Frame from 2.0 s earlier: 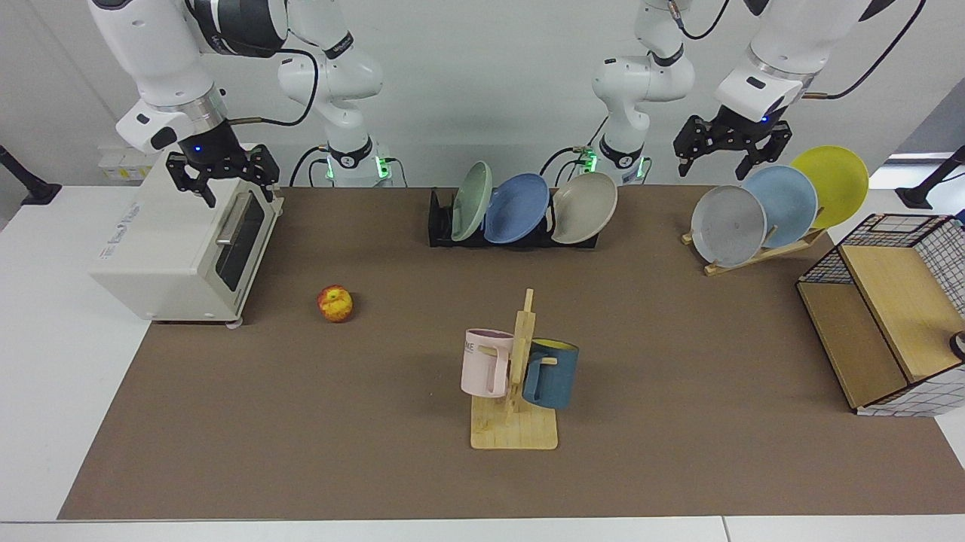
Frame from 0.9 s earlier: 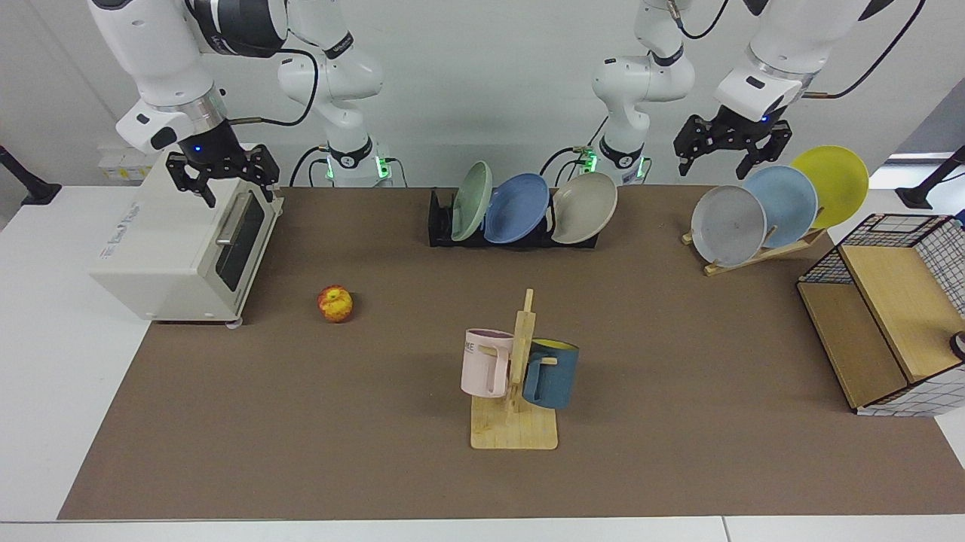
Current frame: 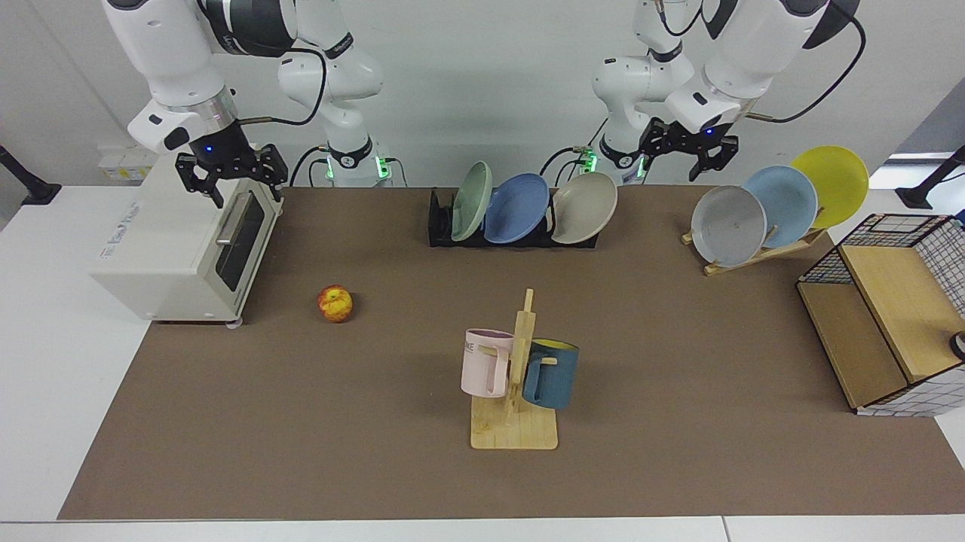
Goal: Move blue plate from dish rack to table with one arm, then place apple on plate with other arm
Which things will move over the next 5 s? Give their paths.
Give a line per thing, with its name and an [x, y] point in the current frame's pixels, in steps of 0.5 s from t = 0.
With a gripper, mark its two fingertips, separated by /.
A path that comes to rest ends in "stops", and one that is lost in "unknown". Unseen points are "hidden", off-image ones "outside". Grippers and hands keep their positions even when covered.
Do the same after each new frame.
blue plate: [516, 208] [516, 208] [516, 208] [516, 208] [515, 208] [513, 208] [525, 205] [536, 228] [540, 274] [538, 291] [525, 295]
red-yellow apple: [335, 303] [335, 303] [335, 303] [335, 303] [335, 303] [335, 304] [335, 305] [329, 303] [324, 282] [321, 263] [320, 262]
robot's left gripper: [649, 168]/[692, 178] [578, 181]/[614, 197] [538, 189]/[571, 204] [526, 199]/[559, 209] [516, 200]/[548, 206] [524, 207]/[537, 209] [537, 199]/[541, 199] [552, 221]/[557, 222] [557, 273]/[561, 274] [556, 289]/[559, 290] [542, 296]/[546, 297]
robot's right gripper: [224, 206]/[277, 200] [238, 225]/[291, 217] [280, 273]/[329, 263] [299, 307]/[343, 297] [316, 309]/[357, 302] [317, 307]/[357, 300] [321, 310]/[352, 304] [316, 310]/[350, 306] [311, 288]/[345, 283] [307, 267]/[341, 262] [306, 266]/[340, 261]

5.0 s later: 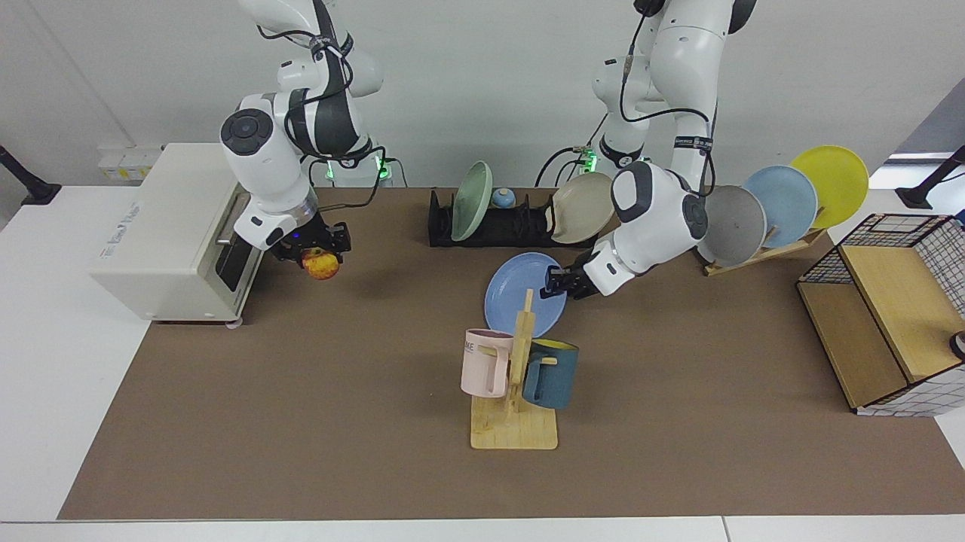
blue plate: [525, 295] [502, 304] stops
red-yellow apple: [320, 262] [327, 267] [377, 269] [448, 275] [486, 286] [504, 299] stops
robot's left gripper: [541, 296]/[546, 297] [532, 294]/[550, 300] [555, 284]/[583, 292] [615, 232]/[649, 239] [636, 201]/[689, 210] [644, 195]/[696, 204] [648, 181]/[701, 189] [650, 178]/[703, 185] [656, 181]/[711, 187] stops
robot's right gripper: [307, 266]/[340, 261] [309, 271]/[343, 266] [360, 273]/[393, 269] [444, 277]/[476, 274] [493, 300]/[523, 295] [493, 308]/[524, 302] [498, 304]/[527, 299] [496, 302]/[525, 297] [484, 302]/[523, 295] [454, 287]/[496, 282] [371, 257]/[416, 254]

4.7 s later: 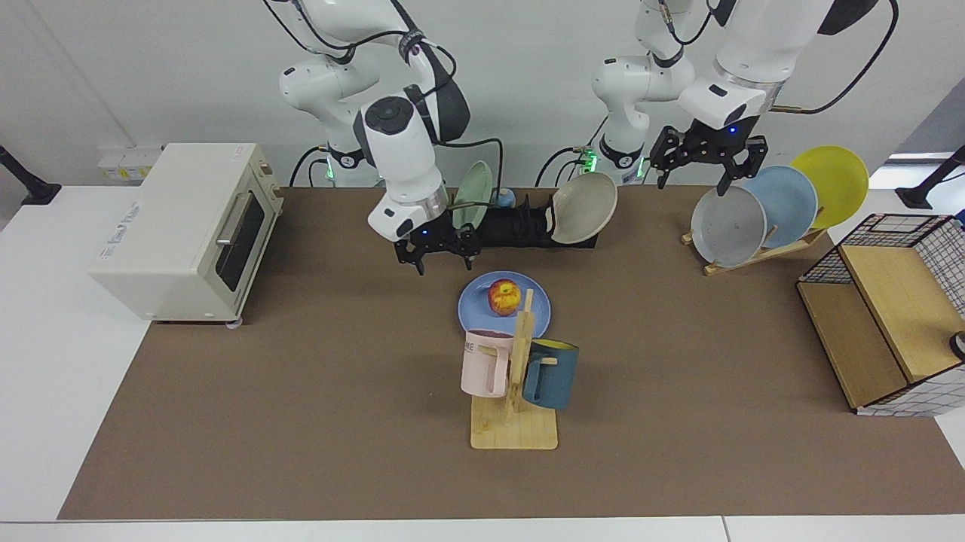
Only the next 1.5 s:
robot's right gripper: [421, 272]/[465, 267] [328, 250]/[376, 247] [242, 243]/[294, 242] [230, 232]/[284, 230]

